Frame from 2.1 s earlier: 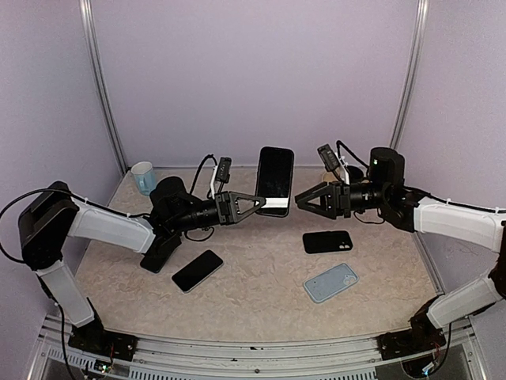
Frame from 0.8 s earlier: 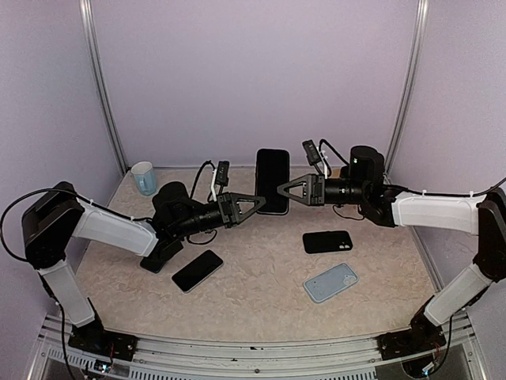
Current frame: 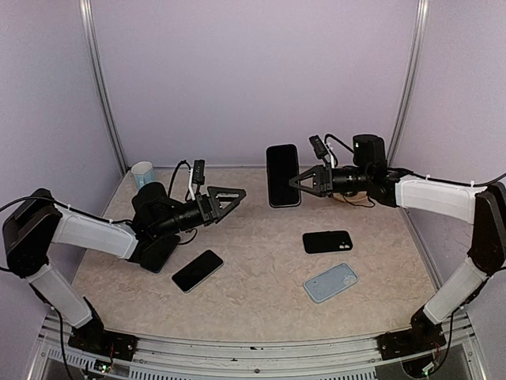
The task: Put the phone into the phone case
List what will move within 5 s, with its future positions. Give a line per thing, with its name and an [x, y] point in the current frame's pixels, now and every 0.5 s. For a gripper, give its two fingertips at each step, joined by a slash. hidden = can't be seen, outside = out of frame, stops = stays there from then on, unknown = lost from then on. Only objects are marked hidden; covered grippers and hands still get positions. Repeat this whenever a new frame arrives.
black phone in a dark case: [283, 176] [295, 186] [300, 201] [305, 207] [309, 207] [312, 210] stops
robot's left gripper: [238, 200]/[244, 193] [222, 200]/[233, 193] [221, 206]/[233, 199] [220, 208]/[232, 201] [220, 208]/[232, 201] [220, 209]/[232, 202] [219, 210]/[231, 202] [218, 212]/[232, 205] [216, 216]/[234, 211] [205, 223]/[230, 221] [202, 230]/[228, 230]
robot's right gripper: [291, 183]/[292, 183] [303, 189]/[304, 189] [307, 206]/[308, 207] [313, 208]/[314, 209] [315, 209]/[317, 210] [315, 208]/[322, 211] [318, 207]/[329, 211] [328, 207]/[342, 211] [342, 225]/[355, 228] [344, 230]/[354, 232] [341, 237]/[348, 238]

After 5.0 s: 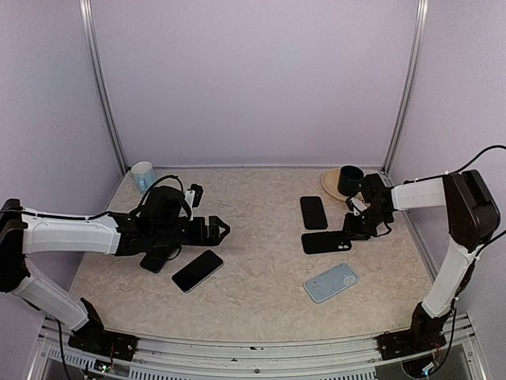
black phone with silver edge: [198, 271] [198, 271] [198, 271] [198, 271] [198, 271] [198, 271] [198, 271] [199, 271] [201, 272] [212, 270] [230, 263]
black phone case: [327, 242] [316, 244] [310, 245] stops
robot's left gripper: [202, 230]/[229, 229] [200, 232]/[227, 233] [194, 238]/[222, 243] [194, 247]/[220, 260] [193, 248]/[215, 266] [189, 252]/[211, 271] [191, 255]/[214, 273] [198, 261]/[214, 275] [201, 261]/[217, 274] [212, 258]/[228, 271] [227, 251]/[244, 265]
robot's right gripper: [341, 237]/[348, 238] [339, 239]/[340, 239] [321, 238]/[337, 236] [318, 228]/[340, 225] [316, 225]/[339, 221] [315, 219]/[338, 215] [316, 219]/[339, 216] [315, 219]/[337, 215] [310, 217]/[331, 216] [294, 225]/[314, 225] [280, 231]/[298, 233]

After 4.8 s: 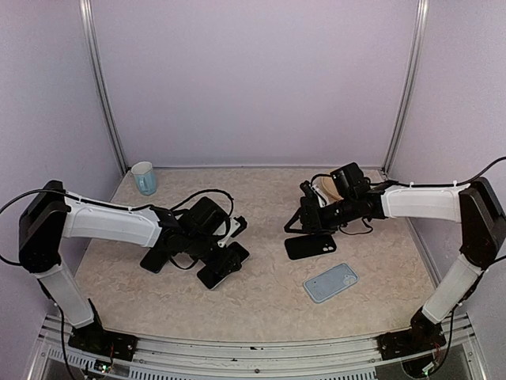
black phone with silver edge: [223, 265] [245, 257] [250, 256] [252, 257] [252, 257] [252, 258] [262, 253] [283, 227] [288, 216] [288, 212] [286, 211]
robot's left gripper: [222, 253]/[239, 267] [243, 243]/[260, 259] [249, 241]/[266, 258] [252, 243]/[269, 261] [252, 243]/[269, 262] [250, 243]/[266, 263] [242, 234]/[266, 256] [239, 226]/[258, 231] [257, 229]/[267, 226] [270, 220]/[274, 216] [271, 217]/[272, 216]
robot's right gripper: [285, 229]/[304, 230] [271, 232]/[287, 235] [264, 235]/[277, 238] [262, 239]/[269, 242] [261, 242]/[265, 244] [261, 244]/[262, 244] [274, 238]/[274, 238] [298, 213]/[298, 214] [305, 204]/[305, 204] stops

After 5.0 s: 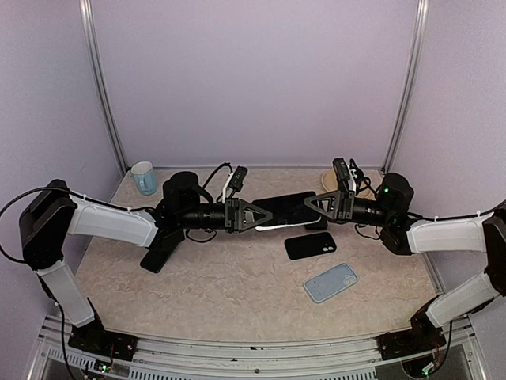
black phone with silver edge: [286, 211] [281, 218] [263, 219] [255, 225] [252, 227] [251, 227] [246, 227] [239, 227] [239, 232] [254, 239] [268, 248]
black phone case: [310, 245] [310, 245] [310, 245] [310, 245] [310, 245] [309, 246] [294, 254] [282, 262] stops
robot's left gripper: [271, 217]/[272, 217] [266, 222]/[267, 221] [250, 223]/[251, 222] [244, 228]/[245, 227] [242, 230]/[243, 229] [241, 230]/[242, 230] [238, 230]/[240, 229] [230, 229]/[232, 228] [229, 232]/[231, 231] [245, 239]/[246, 238] [262, 254]/[263, 253]
robot's right gripper: [305, 201]/[305, 201] [306, 199]/[308, 204] [314, 196]/[330, 203] [317, 220]/[337, 227] [316, 230]/[337, 237] [313, 231]/[332, 237] [297, 240]/[316, 245] [284, 249]/[303, 254] [284, 249]/[304, 254] [296, 232]/[316, 238] [300, 236]/[319, 243]

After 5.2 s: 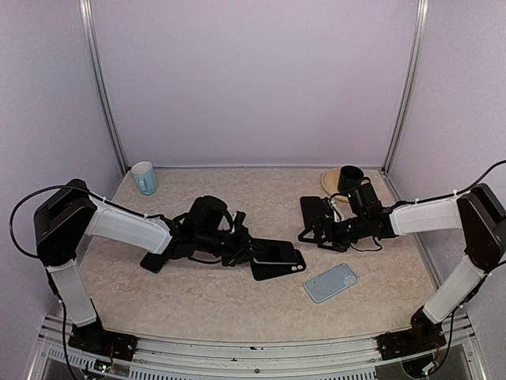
black phone with silver edge: [272, 251] [274, 254] [276, 255] [277, 257] [276, 259] [276, 260] [277, 261] [277, 261] [276, 262] [277, 261] [282, 257]
robot's left gripper: [264, 254]/[265, 252] [266, 258]/[268, 256] [270, 258]/[271, 257] [269, 260]/[270, 258] [268, 261]/[269, 260] [266, 264]/[267, 262] [268, 265]/[269, 263] [268, 265]/[269, 263] [267, 265]/[268, 263] [266, 265]/[267, 263] [269, 260]/[270, 258]
robot's right gripper: [300, 237]/[319, 244] [298, 238]/[316, 246] [291, 247]/[310, 255] [289, 250]/[308, 257] [284, 251]/[302, 258] [282, 251]/[300, 258] [281, 251]/[300, 258] [280, 250]/[299, 257] [280, 251]/[300, 257] [292, 243]/[310, 248] [296, 245]/[314, 251]

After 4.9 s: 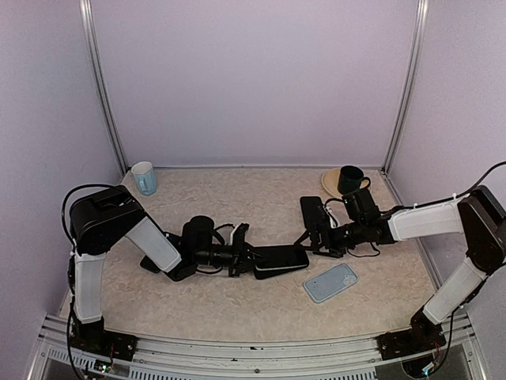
black phone with silver edge: [281, 257] [285, 255] [289, 252] [291, 247] [293, 248] [293, 249] [292, 248] [292, 248] [293, 249] stops
black phone case: [281, 264] [285, 260] [290, 257] [292, 253] [293, 254] [293, 255] [293, 254] stops
robot's left gripper: [269, 261]/[269, 259] [272, 258]/[272, 256] [275, 255]/[276, 253] [276, 251]/[276, 250] [278, 252]/[278, 251] [278, 253]/[278, 251] [278, 252]/[278, 251] [277, 252]/[277, 251] [270, 244]/[271, 237] [258, 234]/[263, 227] [253, 235]/[261, 234]
robot's right gripper: [296, 245]/[314, 251] [298, 244]/[315, 250] [299, 240]/[314, 243] [304, 235]/[316, 236] [302, 239]/[308, 243] [294, 245]/[297, 249] [293, 248]/[295, 250] [294, 248]/[294, 249] [294, 249]/[294, 250] [297, 250]/[297, 250] [301, 250]/[301, 250]

